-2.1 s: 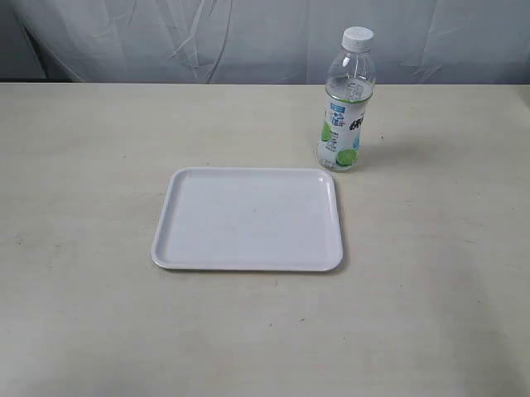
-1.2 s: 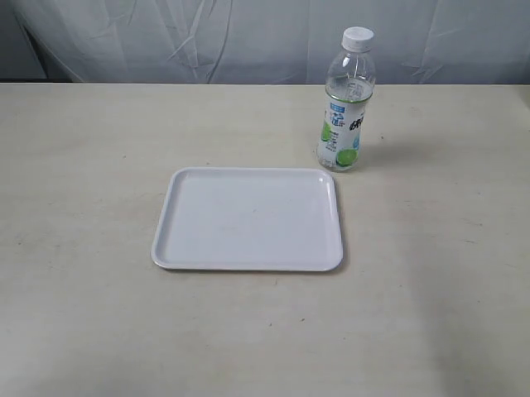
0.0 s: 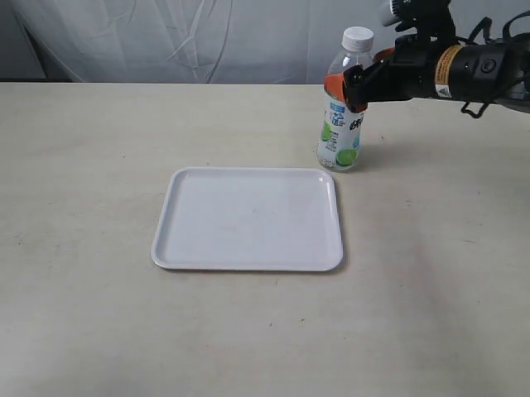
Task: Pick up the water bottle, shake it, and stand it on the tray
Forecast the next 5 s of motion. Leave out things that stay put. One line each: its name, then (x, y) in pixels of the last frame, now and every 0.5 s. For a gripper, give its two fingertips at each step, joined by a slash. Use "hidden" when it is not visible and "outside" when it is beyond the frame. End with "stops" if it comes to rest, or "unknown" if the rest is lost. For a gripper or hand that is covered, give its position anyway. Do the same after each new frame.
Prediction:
clear water bottle with lime label: (346, 104) (346, 104) (347, 103) (264, 114) (258, 80) (274, 81) (297, 36) (272, 113) (273, 66) (322, 81) (293, 106)
robot's right gripper: (327, 85)/(376, 59) (318, 84)/(367, 62) (318, 86)/(355, 72) outside (219, 3)/outside outside outside outside (157, 109)/(207, 70) (229, 79)/(282, 59) (261, 79)/(315, 60)

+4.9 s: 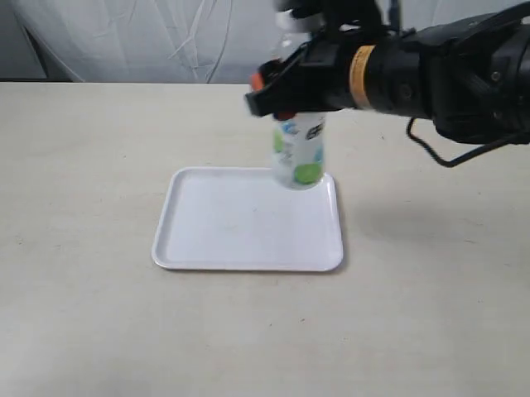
clear water bottle with lime label: (297, 103) (275, 118) (252, 133) (278, 133) (261, 106) (234, 150) (232, 159) stops
robot's right gripper: (257, 82)/(310, 59) (215, 111)/(264, 83) (137, 146)/(184, 116) (269, 109)/(319, 86) (211, 76)/(263, 56) (196, 137)/(240, 114) (193, 151)/(232, 124) (194, 153)/(234, 125) (187, 140)/(246, 99) (211, 51)/(270, 15) (332, 22)/(335, 20)

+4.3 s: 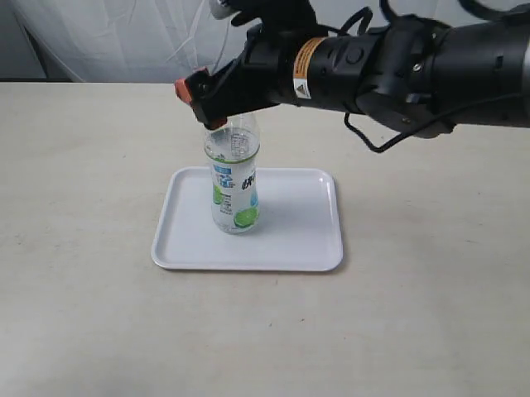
robot's right gripper: (180, 88)/(249, 44) (321, 44)/(324, 43) (351, 87)/(354, 85) (377, 165)/(379, 164) (526, 59)/(528, 59) outside outside outside outside stops

